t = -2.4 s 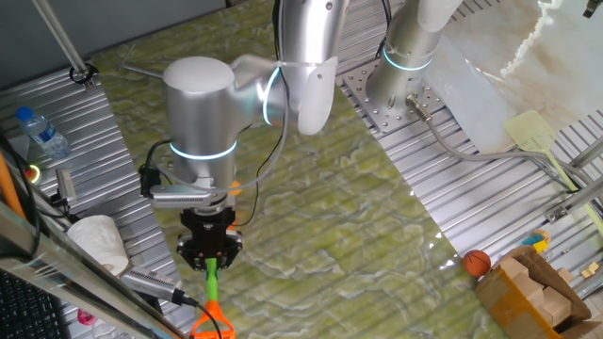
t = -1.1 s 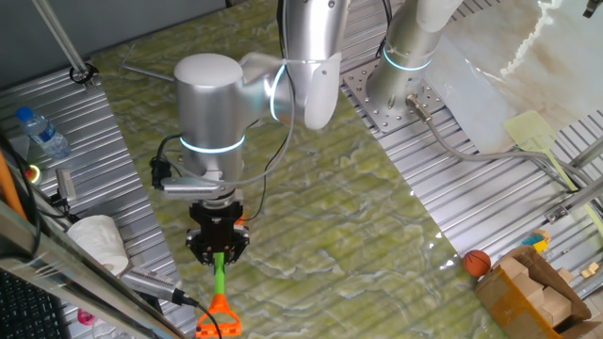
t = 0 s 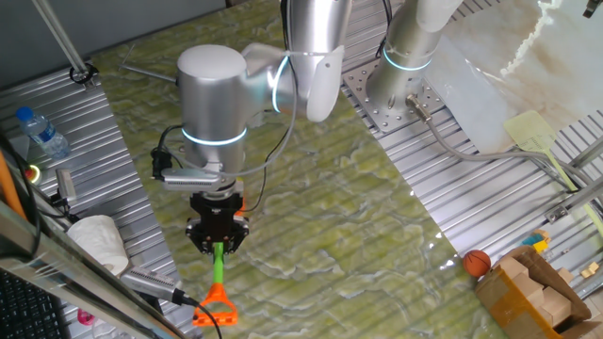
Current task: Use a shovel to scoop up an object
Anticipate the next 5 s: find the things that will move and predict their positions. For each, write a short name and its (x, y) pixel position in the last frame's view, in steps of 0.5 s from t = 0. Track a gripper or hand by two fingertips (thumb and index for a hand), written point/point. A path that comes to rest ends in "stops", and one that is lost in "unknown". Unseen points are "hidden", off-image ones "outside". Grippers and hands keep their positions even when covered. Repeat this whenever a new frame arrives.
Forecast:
orange and green toy shovel: (219, 251) (217, 253) (212, 252) (208, 251) (204, 252) (202, 251) (201, 248) (201, 246) (200, 243) (201, 240) (204, 236)
yellow toy mango: (226, 187) (228, 187) (226, 185) (226, 182) (225, 180) (224, 179) (226, 177) (226, 175) (229, 165) (232, 155) (232, 156)
gripper: (224, 260)/(217, 260) (222, 261)/(215, 260) (216, 260)/(209, 260) (212, 259)/(206, 258) (207, 259)/(201, 258) (206, 258)/(199, 258) (205, 256)/(199, 256) (204, 254)/(198, 253) (204, 251)/(197, 250) (203, 247)/(197, 246) (207, 241)/(200, 240)

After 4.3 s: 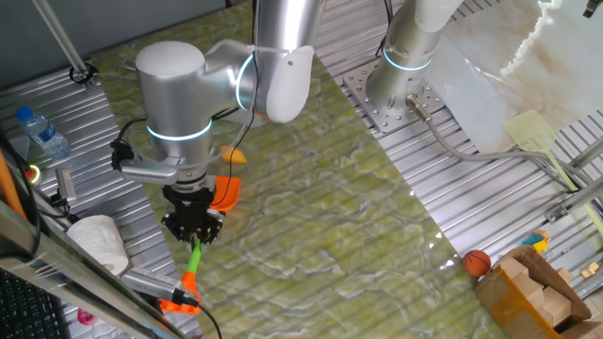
orange and green toy shovel: (200, 242) (203, 238) (206, 233) (208, 229) (209, 225) (211, 221) (213, 217) (213, 215) (214, 212) (218, 207) (221, 203)
yellow toy mango: (233, 154) (232, 155) (231, 156) (231, 157) (231, 156) (231, 152) (231, 150) (232, 145) (234, 139) (234, 135) (235, 132)
gripper: (203, 250)/(196, 249) (204, 244)/(197, 243) (209, 239)/(203, 239) (209, 236)/(203, 236) (211, 233)/(204, 233) (213, 229)/(206, 229) (216, 224)/(209, 224) (217, 223)/(211, 223) (217, 220)/(210, 219) (220, 215)/(213, 215) (224, 211)/(218, 211)

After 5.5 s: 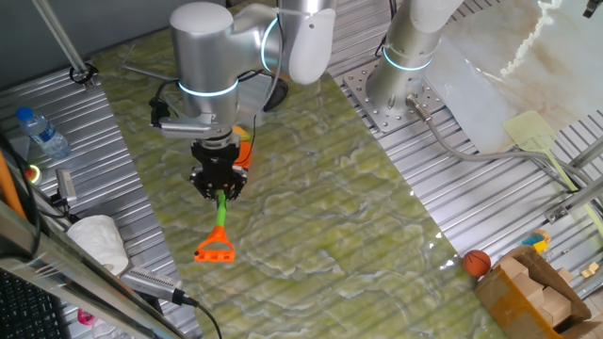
orange and green toy shovel: (222, 199) (222, 196) (223, 191) (224, 187) (226, 183) (228, 178) (229, 177) (230, 178) (231, 179) stops
gripper: (226, 207)/(220, 207) (226, 204)/(220, 204) (227, 199)/(221, 199) (228, 197)/(222, 196) (229, 193)/(223, 193) (232, 188)/(226, 188) (234, 188)/(227, 188) (233, 189)/(227, 189) stops

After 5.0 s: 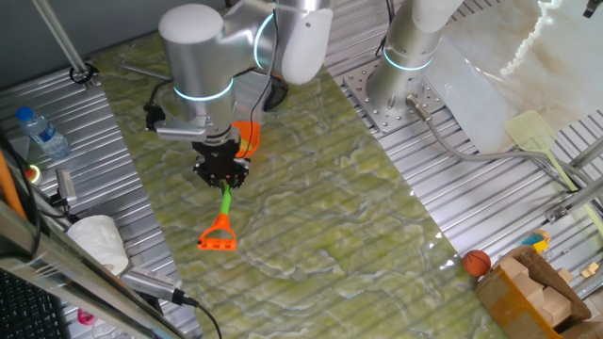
orange and green toy shovel: (229, 184) (229, 192) (233, 197) (236, 202) (239, 212) (241, 221) (249, 237) (256, 238) (264, 233) (270, 229) (270, 230)
yellow toy mango: (238, 145) (237, 150) (244, 150) (254, 154) (255, 162) hidden hidden hidden hidden hidden hidden
gripper: (231, 193)/(225, 193) (231, 203)/(225, 202) (234, 206)/(228, 205) (236, 212)/(230, 210) (239, 223)/(233, 221) (244, 232)/(237, 232) (251, 245)/(244, 246) (263, 251)/(257, 253) (269, 244)/(263, 244) (273, 239)/(266, 238) (273, 238)/(266, 237)

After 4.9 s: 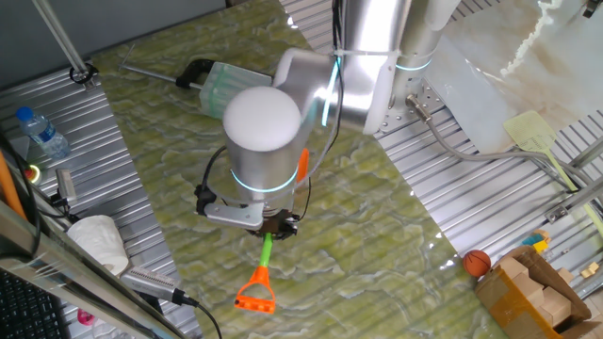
orange and green toy shovel: (270, 229) (268, 234) (266, 240) (266, 242) stops
human hand: outside outside (562, 47)/(554, 48) (564, 48)/(554, 47) (566, 48)/(552, 44) (564, 47)/(545, 46) (561, 50)/(533, 54) (547, 53)/(533, 57) (556, 57)/(545, 57) (566, 48)/(558, 49) (568, 45)/(560, 48)
gripper: (273, 238)/(266, 237) (271, 240)/(264, 240) (269, 246)/(263, 245) (268, 249)/(262, 248) (268, 250)/(262, 249) (268, 252)/(262, 251) (268, 254)/(262, 252) stops

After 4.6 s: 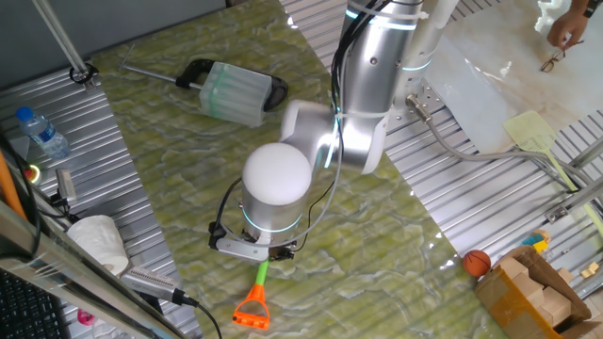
human hand: (568, 46)/(561, 48) (568, 45)/(560, 48) (567, 44)/(559, 47) (566, 43)/(559, 47) (570, 45)/(555, 51) (573, 47)/(551, 56) (560, 54)/(547, 59) (561, 52)/(549, 55) (561, 47)/(552, 50) (558, 50)/(550, 55) (557, 50)/(550, 53)
gripper: (269, 257)/(263, 255) (269, 257)/(263, 256) (270, 257)/(261, 255) (269, 250)/(261, 248) (265, 240)/(265, 240) (262, 208)/(262, 208) (236, 178)/(236, 178) (222, 162)/(222, 162) (231, 153)/(231, 153) stops

